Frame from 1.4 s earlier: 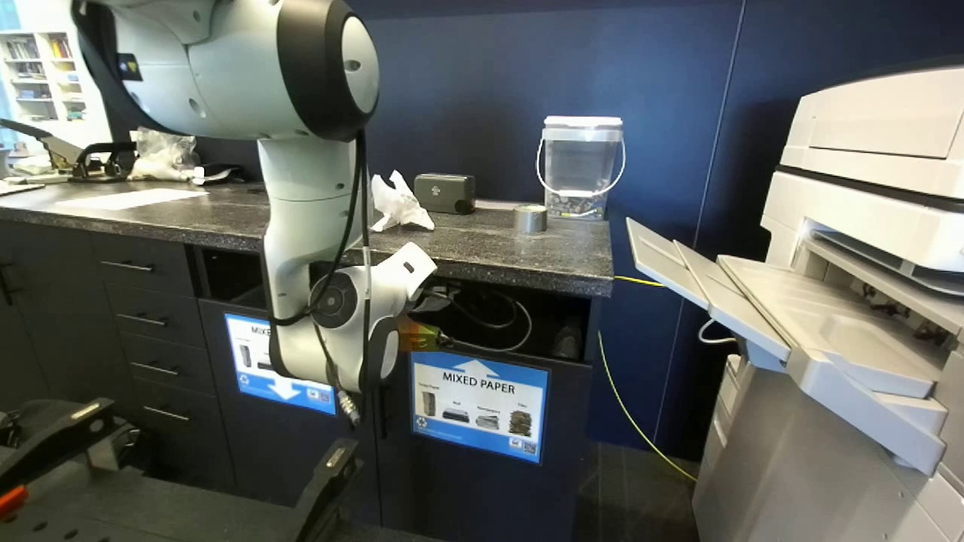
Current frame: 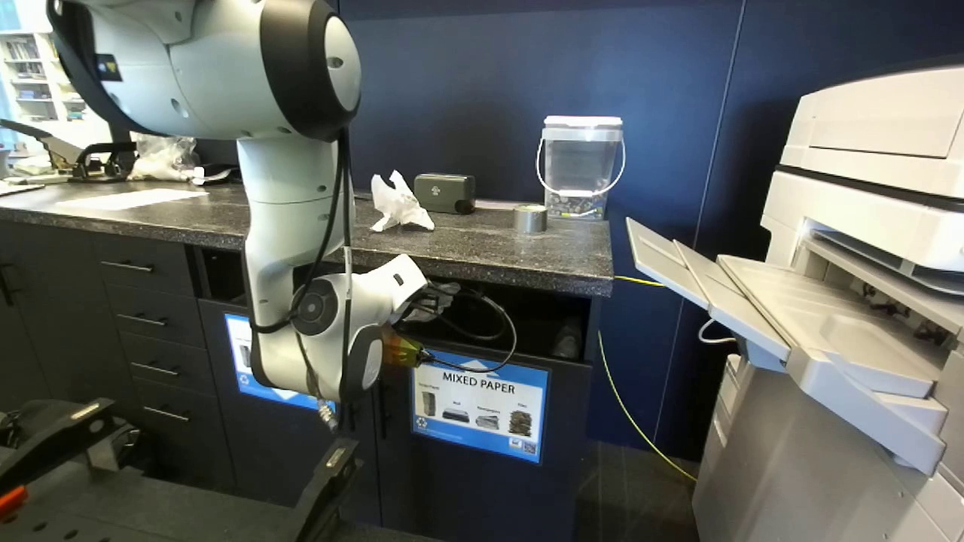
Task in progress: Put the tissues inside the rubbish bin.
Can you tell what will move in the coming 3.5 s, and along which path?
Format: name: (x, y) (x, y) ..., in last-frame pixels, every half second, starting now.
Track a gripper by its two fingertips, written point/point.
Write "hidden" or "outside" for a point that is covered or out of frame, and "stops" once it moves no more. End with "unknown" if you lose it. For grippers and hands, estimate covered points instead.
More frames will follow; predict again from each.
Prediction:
gripper: (425, 297)/(421, 296) (424, 297)/(421, 296) (431, 304)/(410, 300) (432, 312)/(394, 307) (438, 307)/(401, 302) (443, 285)/(408, 281) (433, 325)/(397, 322) (435, 316)/(397, 315)

